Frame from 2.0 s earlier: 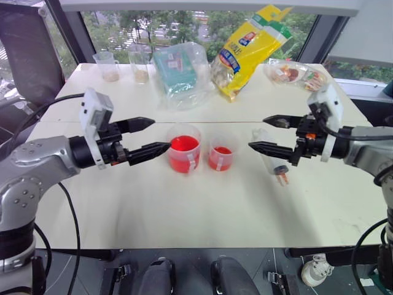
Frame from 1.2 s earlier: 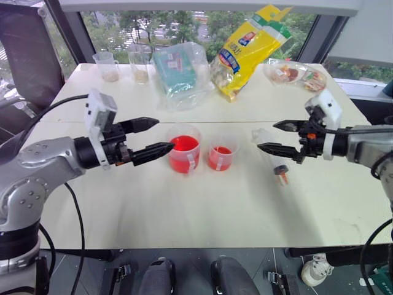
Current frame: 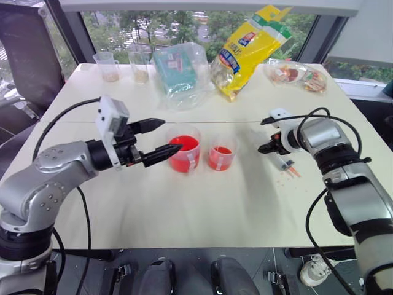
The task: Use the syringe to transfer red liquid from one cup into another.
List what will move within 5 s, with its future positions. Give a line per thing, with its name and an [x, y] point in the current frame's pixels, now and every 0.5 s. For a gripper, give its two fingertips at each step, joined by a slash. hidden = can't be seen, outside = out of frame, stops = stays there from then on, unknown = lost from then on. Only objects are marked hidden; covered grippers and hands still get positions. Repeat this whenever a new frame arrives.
clear plastic syringe: [272, 150] [238, 78] [187, 103] [182, 128] [183, 129] [181, 131] [181, 127] [178, 125] [177, 124] [180, 123] [180, 101]
left gripper: [166, 121]/[184, 145] [156, 100]/[174, 124] [154, 94]/[170, 119] [164, 95]/[180, 118] [170, 98]/[184, 119] [176, 105]/[179, 108] [176, 99]/[179, 102] [173, 95]/[176, 98] [173, 92]/[176, 95] [165, 90]/[183, 111] [144, 90]/[162, 110]
right gripper: [270, 138]/[257, 150] [242, 65]/[225, 79] [192, 93]/[173, 101] [185, 116]/[169, 127] [185, 117]/[170, 128] [183, 120]/[166, 130] [184, 117]/[166, 127] [182, 117]/[165, 128] [182, 117]/[165, 128] [184, 117]/[166, 128] [185, 94]/[166, 103]

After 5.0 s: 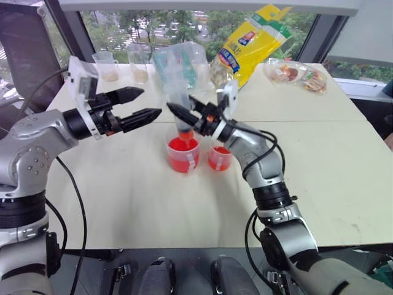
clear plastic syringe: [180, 101] [219, 80] [216, 100] [220, 104] [224, 106] [224, 109] [223, 109] [222, 103] [222, 97] [258, 127] [276, 152]
left gripper: [144, 90]/[162, 110] [157, 73]/[174, 93] [190, 46]/[207, 66] [205, 52]/[219, 71] [219, 61]/[224, 69] [222, 66]/[224, 72] [218, 71]/[221, 78] [199, 78]/[207, 92] [181, 85]/[193, 105] [178, 100]/[191, 122] [178, 110]/[192, 133]
right gripper: [185, 94]/[166, 103] [225, 73]/[205, 81] [222, 93]/[203, 101] [225, 98]/[207, 105] [229, 99]/[211, 107] [229, 99]/[210, 107] [228, 97]/[209, 105] [228, 92]/[208, 100] [227, 87]/[208, 94] [260, 114]/[244, 122] [273, 139]/[259, 147]

